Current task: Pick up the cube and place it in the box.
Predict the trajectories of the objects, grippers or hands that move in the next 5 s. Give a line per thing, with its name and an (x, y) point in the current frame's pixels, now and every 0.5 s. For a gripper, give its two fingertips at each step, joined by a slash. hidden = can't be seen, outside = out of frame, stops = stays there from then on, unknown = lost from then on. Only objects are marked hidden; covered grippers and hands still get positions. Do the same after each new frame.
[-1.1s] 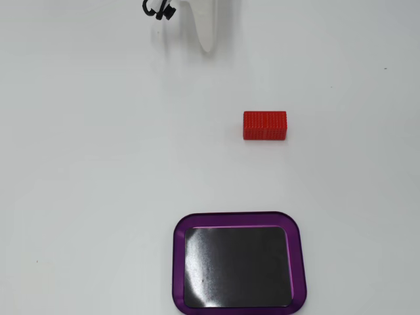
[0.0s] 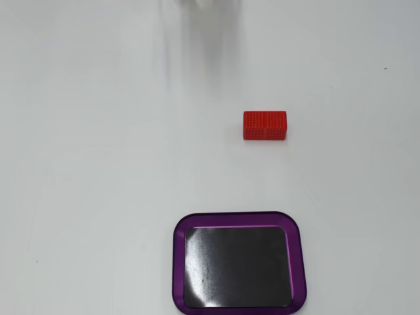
red studded block: (265, 125) (265, 125) (265, 125) (265, 125) (262, 111) (259, 91) (234, 126) (209, 162) (234, 204) (259, 247) (268, 250)
white robot gripper: outside (264, 66)/(261, 56) (287, 131)/(279, 102) (275, 150)/(272, 113) (274, 127)/(272, 105) (277, 105)/(271, 83) (254, 140)/(245, 119) (230, 175)/(220, 156) (247, 198)/(235, 181) (264, 220)/(249, 206) outside

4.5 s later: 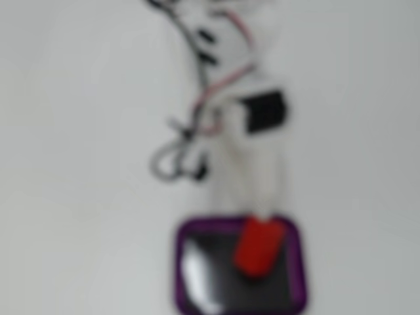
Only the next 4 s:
red studded block: (259, 247) (268, 250) (276, 254) (280, 255) stops
white robot gripper: (264, 220)/(249, 206) outside outside outside outside (210, 53)/(209, 50) stops

